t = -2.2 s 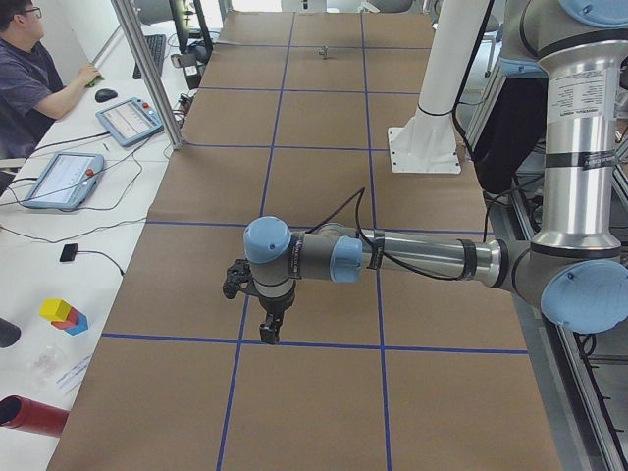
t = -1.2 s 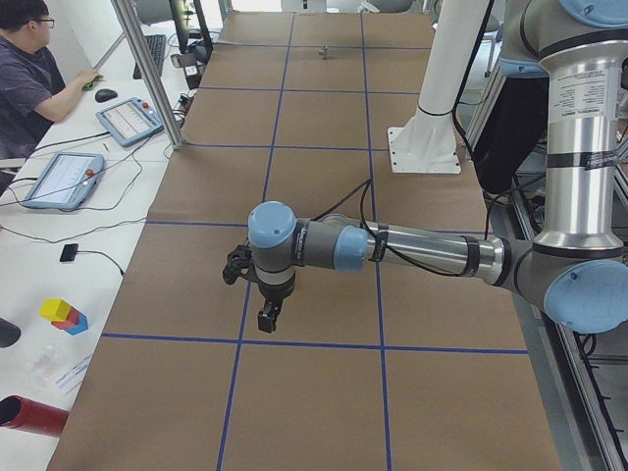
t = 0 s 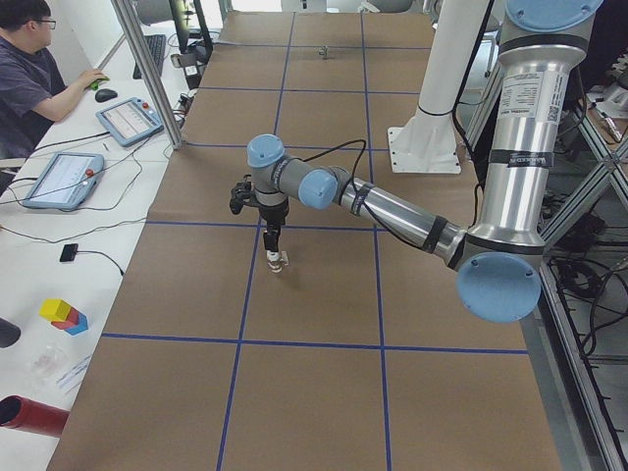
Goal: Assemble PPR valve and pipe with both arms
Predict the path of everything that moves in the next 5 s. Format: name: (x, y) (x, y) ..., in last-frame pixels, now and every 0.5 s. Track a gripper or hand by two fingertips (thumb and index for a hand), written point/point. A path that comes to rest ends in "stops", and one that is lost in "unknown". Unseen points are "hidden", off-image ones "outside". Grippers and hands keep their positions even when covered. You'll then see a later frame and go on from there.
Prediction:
white PPR valve with metal handle: (277, 261) (277, 261) (277, 261) (277, 261) (277, 261) (277, 261) (277, 250) (280, 209) (282, 168) (284, 142) (285, 131)
hand on the right: (100, 73)/(108, 78) (99, 72)/(106, 76) (98, 71)/(105, 76) (98, 71)/(105, 76) (97, 71)/(104, 76) (95, 70)/(102, 75) (92, 70)/(97, 74) (82, 70)/(83, 69) (73, 70)/(69, 63) stops
robot's left gripper: (274, 251)/(281, 226) (274, 255)/(280, 232) (273, 261)/(278, 238) (272, 266)/(278, 243) (272, 269)/(278, 247) (273, 267)/(278, 249) (275, 262)/(277, 251) (270, 234)/(271, 224) (276, 174)/(278, 166) (286, 133)/(287, 126) (284, 129)/(285, 122)

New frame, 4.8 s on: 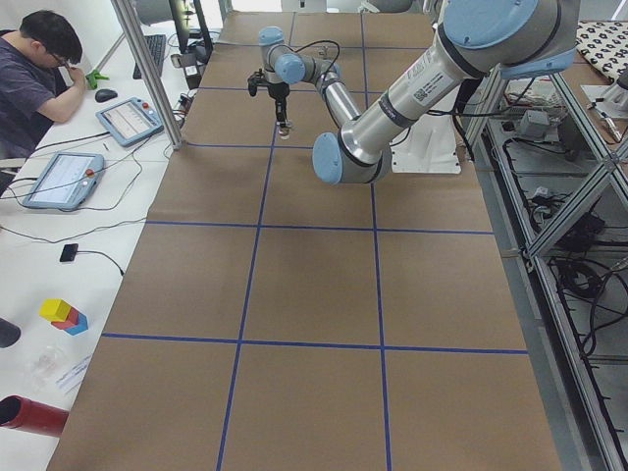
white PPR valve with metal handle: (285, 130) (286, 133) (288, 137) stops
robot's left gripper: (284, 128)/(285, 121) (285, 133)/(286, 127) (287, 137)/(288, 131) (289, 137)/(290, 131) (290, 138)/(291, 131) (291, 138)/(292, 131) (291, 139)/(292, 132) (290, 144)/(292, 130) (290, 141)/(293, 127) (291, 129)/(293, 114) (293, 133)/(297, 116)
robot's right gripper: (303, 6)/outside (302, 7)/(300, 0) (302, 7)/(299, 1) (302, 7)/(299, 0) (302, 7)/(299, 1) (302, 7)/(299, 1) (302, 8)/(299, 1) (302, 8)/(299, 1) (300, 7)/(298, 0) (298, 7)/(295, 0) (299, 19)/(298, 12)

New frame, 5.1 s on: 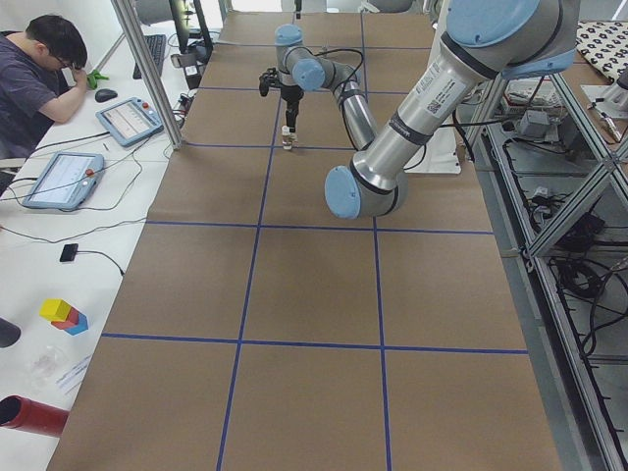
small metal pipe fitting: (324, 52) (324, 52) (324, 52) (324, 52) (324, 52) (324, 52) (324, 52) (321, 50) (311, 51) (295, 66) (279, 81)
robot's left gripper: (293, 134)/(297, 118) (294, 139)/(299, 123) (294, 140)/(299, 123) (294, 140)/(299, 123) (294, 140)/(299, 123) (294, 140)/(299, 123) (294, 140)/(299, 124) (295, 141)/(299, 124) (295, 144)/(300, 128) (278, 171)/(289, 155) (259, 208)/(273, 191)
robot's right gripper: (300, 21)/(299, 14) (315, 42)/(313, 33) (323, 49)/(320, 40) (324, 53)/(322, 45) (325, 54)/(323, 48) (325, 54)/(323, 49) (325, 54)/(323, 49) (324, 53)/(322, 50) (310, 44)/(309, 42) (278, 39)/(278, 37) (265, 66)/(265, 63)

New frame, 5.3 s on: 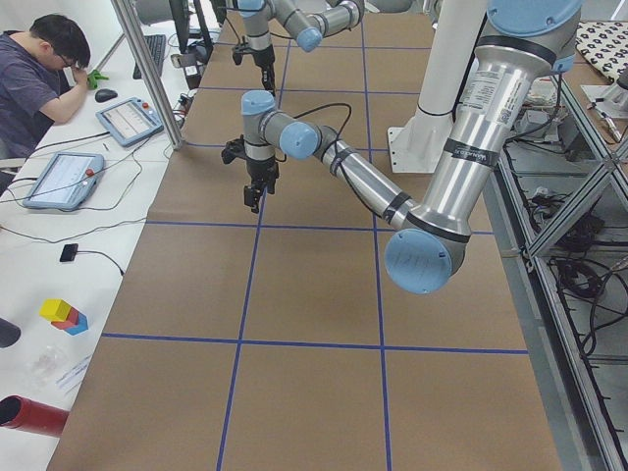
small metal pipe fitting: (269, 90) (274, 102) (280, 112) (281, 114) stops
robot's right gripper: (271, 91)/(271, 87) (277, 112)/(277, 108) (281, 118)/(281, 114) (283, 120)/(283, 116) stops

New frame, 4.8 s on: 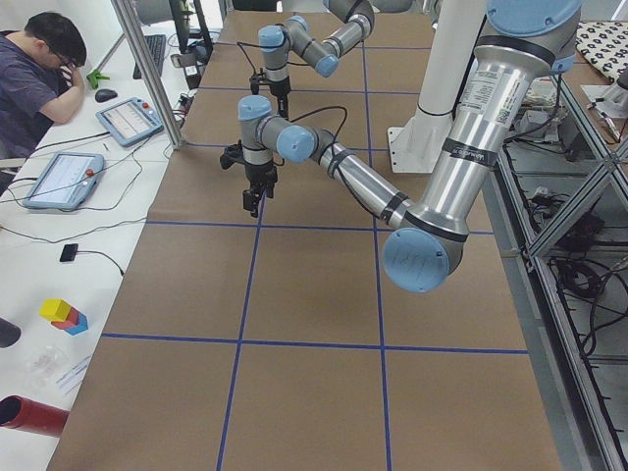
hand on the right: (69, 72)/(62, 66) (70, 71)/(64, 65) (71, 70)/(66, 64) (74, 69)/(73, 64) (77, 69)/(82, 64) (79, 70)/(84, 67) stops

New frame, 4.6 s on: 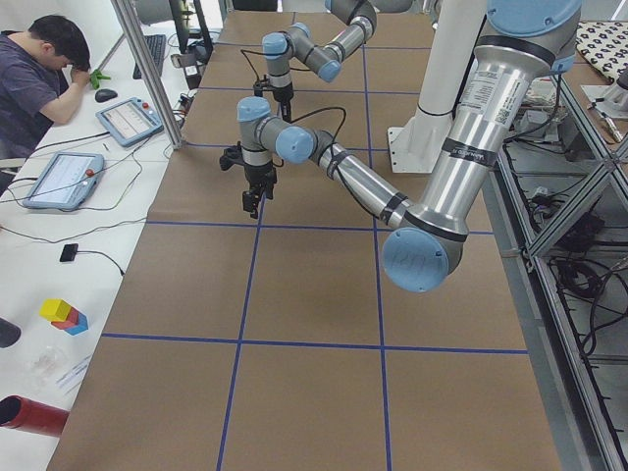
hand on the right: (80, 73)/(87, 71) (80, 72)/(87, 70) (80, 72)/(86, 70) (79, 71)/(85, 69) (78, 70)/(82, 67) (76, 69)/(80, 65) (77, 69)/(81, 66) (81, 71)/(87, 70) (95, 72)/(103, 75) stops
robot's left gripper: (255, 217)/(269, 200) (255, 217)/(269, 200) (255, 217)/(269, 200) (255, 216)/(269, 199) (248, 229)/(263, 209) (250, 275)/(266, 249) (254, 300)/(267, 271) (261, 319)/(273, 288) (267, 331)/(277, 299) (273, 349)/(283, 314) (276, 354)/(285, 320)
robot's right gripper: (287, 127)/(287, 121) (287, 127)/(287, 121) (284, 125)/(285, 113) (280, 100)/(281, 86) (282, 43)/(281, 31) (293, 18)/(291, 8) (299, 13)/(299, 3) (309, 12)/(309, 5) stops

